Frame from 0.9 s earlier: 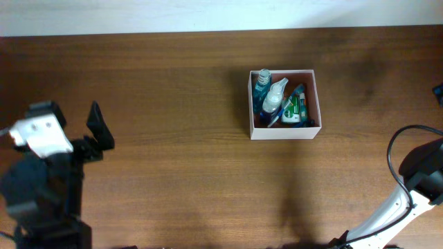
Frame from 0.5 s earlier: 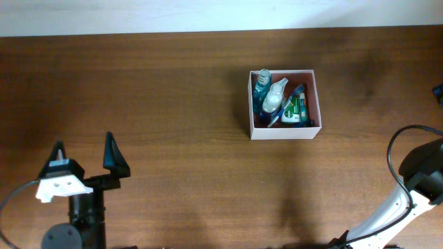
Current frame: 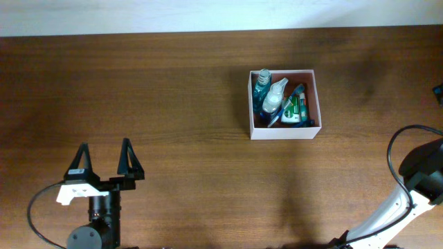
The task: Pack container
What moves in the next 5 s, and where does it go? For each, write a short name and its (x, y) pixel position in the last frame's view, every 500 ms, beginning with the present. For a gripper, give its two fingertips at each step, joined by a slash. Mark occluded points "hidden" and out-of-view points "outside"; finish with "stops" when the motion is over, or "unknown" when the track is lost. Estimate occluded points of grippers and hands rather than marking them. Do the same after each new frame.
robot's left gripper: (85, 143)/(124, 138) (96, 152)/(134, 149) (104, 156)/(143, 155) (107, 159)/(145, 158) stops
robot's right gripper: outside outside outside outside outside outside outside outside outside (437, 52)/outside (422, 79)/outside

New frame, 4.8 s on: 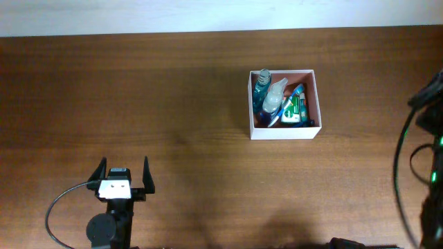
robot's right gripper: (440, 69)/outside (385, 109)/outside (356, 131)/(415, 125) (335, 146)/(386, 138) (323, 148)/(369, 138) (313, 148)/(355, 139) (306, 154)/(343, 145) (306, 156)/(342, 148) stops

